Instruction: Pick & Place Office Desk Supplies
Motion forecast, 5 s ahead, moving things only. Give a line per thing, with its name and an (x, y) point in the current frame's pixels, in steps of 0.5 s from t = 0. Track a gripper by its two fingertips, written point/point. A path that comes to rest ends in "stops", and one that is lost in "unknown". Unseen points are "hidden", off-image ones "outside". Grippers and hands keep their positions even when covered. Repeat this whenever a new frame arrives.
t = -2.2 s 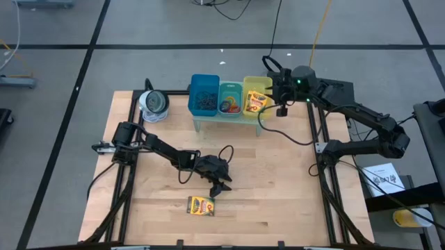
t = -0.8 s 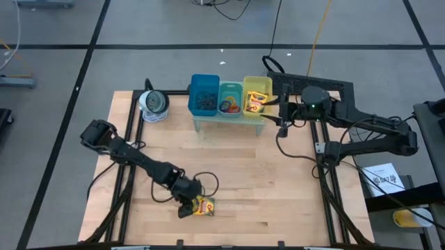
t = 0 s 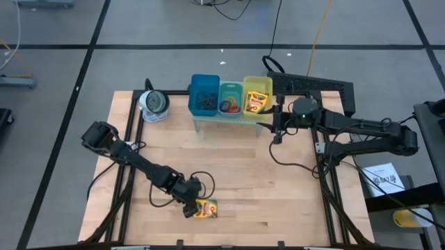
yellow Crayola crayon box: (204, 208) (207, 212) (208, 209) (214, 195) (229, 179) stops
robot's left gripper: (191, 201)/(195, 210) (195, 202)/(196, 213) (195, 202)/(195, 211) (202, 193)/(202, 194) (218, 183)/(218, 183) (218, 187)/(218, 189) (218, 196)/(217, 202) (221, 190)/(220, 196) (222, 186)/(221, 192) (223, 181)/(222, 187) (224, 179)/(222, 184)
robot's right gripper: (257, 123)/(258, 115) (257, 123)/(258, 115) (257, 122)/(258, 115) (257, 122)/(258, 115) (258, 123)/(258, 116) (258, 141)/(257, 134) (253, 160)/(251, 151) (244, 165)/(244, 157) (237, 172)/(237, 165) (239, 178)/(237, 171) (239, 178)/(237, 172)

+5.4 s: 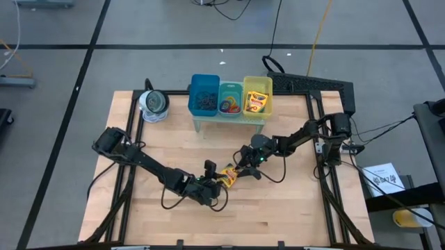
yellow Crayola crayon box: (228, 176) (228, 177) (228, 178) (229, 178) (230, 178) (230, 177) (230, 168) (230, 154) (237, 130) (240, 96) (251, 87)
robot's left gripper: (225, 175)/(224, 181) (227, 176)/(225, 182) (222, 184)/(220, 190) (227, 184)/(227, 185) (229, 183)/(229, 183) (231, 178)/(231, 178) (232, 170)/(232, 170) (230, 155)/(230, 155) (236, 131)/(236, 131) (238, 93)/(238, 93) (247, 84)/(247, 84)
robot's right gripper: (239, 178)/(237, 172) (239, 178)/(237, 172) (239, 178)/(237, 172) (239, 178)/(237, 172) (239, 178)/(237, 172) (239, 178)/(237, 172) (238, 176)/(237, 170) (241, 172)/(239, 165) (255, 168)/(252, 160) (274, 163)/(269, 154) (276, 162)/(270, 153)

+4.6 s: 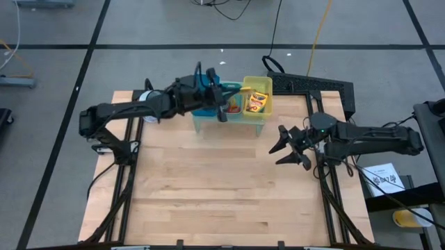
yellow Crayola crayon box: (241, 89) (253, 86) (254, 97) (255, 100) stops
robot's left gripper: (239, 89)/(239, 89) (249, 84)/(249, 84) (254, 96)/(254, 97) (255, 98)/(256, 102) (239, 87)/(245, 101) (186, 114)/(190, 129) (181, 131)/(183, 144) (180, 132)/(182, 145) (174, 128)/(179, 139) stops
robot's right gripper: (276, 163)/(270, 154) (276, 162)/(270, 153) (276, 162)/(270, 153) (276, 162)/(270, 153) (278, 162)/(272, 153) (282, 162)/(276, 152) (288, 146)/(286, 136) (281, 152)/(278, 143) stops

